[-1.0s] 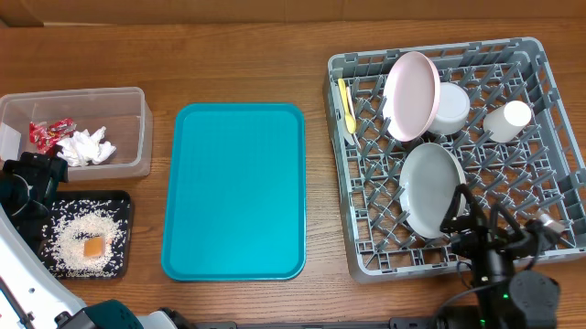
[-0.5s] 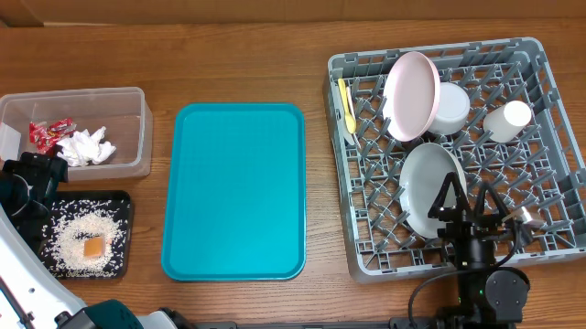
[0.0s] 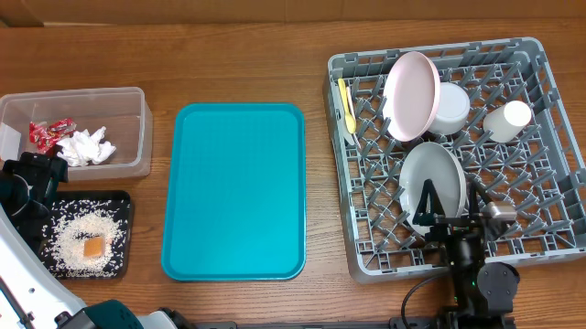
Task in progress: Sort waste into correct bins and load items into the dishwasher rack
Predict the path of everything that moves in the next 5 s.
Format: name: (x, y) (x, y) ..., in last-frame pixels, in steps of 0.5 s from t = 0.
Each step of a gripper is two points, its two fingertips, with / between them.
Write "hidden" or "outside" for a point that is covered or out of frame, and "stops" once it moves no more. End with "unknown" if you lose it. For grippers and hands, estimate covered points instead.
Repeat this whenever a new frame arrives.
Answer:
robot's left gripper: (47, 238)/(65, 182) (47, 238)/(65, 182) (47, 238)/(65, 182) (47, 238)/(65, 182) (47, 238)/(65, 182) (59, 220)/(91, 168) (127, 138)/(181, 114) (171, 155)/(224, 162) (170, 175)/(223, 185) (171, 184)/(221, 191) (176, 192)/(225, 198)

